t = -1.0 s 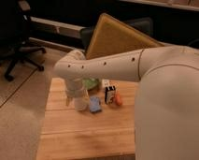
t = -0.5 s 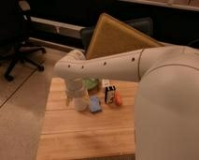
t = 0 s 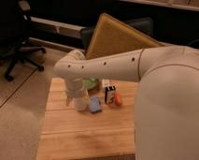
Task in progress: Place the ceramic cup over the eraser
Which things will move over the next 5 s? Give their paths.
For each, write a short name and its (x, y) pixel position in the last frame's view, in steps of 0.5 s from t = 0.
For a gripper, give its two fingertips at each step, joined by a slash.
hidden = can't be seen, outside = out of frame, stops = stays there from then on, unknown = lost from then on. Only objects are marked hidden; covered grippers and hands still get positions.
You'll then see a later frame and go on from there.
robot's right gripper: (69, 105)/(89, 103) (69, 105)/(89, 103) (69, 105)/(89, 103) (72, 96)/(90, 93) (73, 93)/(91, 88) (75, 95)/(92, 90) (71, 94)/(87, 88) (67, 99)/(83, 93) (71, 101)/(86, 95) (71, 100)/(87, 94) (75, 99)/(83, 96)

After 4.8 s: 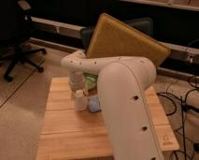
white ceramic cup: (81, 101) (80, 99) (74, 86) (89, 81) (102, 78) (107, 79) (113, 81) (113, 81) (113, 81) (112, 83) (111, 86)
robot's right gripper: (73, 100)/(85, 95) (78, 96)/(80, 95) (74, 82)/(75, 81) (86, 74)/(88, 74) (105, 74)/(106, 74) (117, 77)/(119, 78) (115, 76)/(116, 77) (114, 76)/(115, 77) (116, 77)/(117, 77) (115, 79)/(116, 80) (115, 82)/(116, 83)

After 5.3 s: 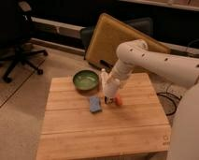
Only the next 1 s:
white ceramic cup: (112, 88) (113, 92) (114, 95)
robot's right gripper: (114, 85)/(116, 85) (112, 88)/(120, 91) (107, 88)/(126, 92)

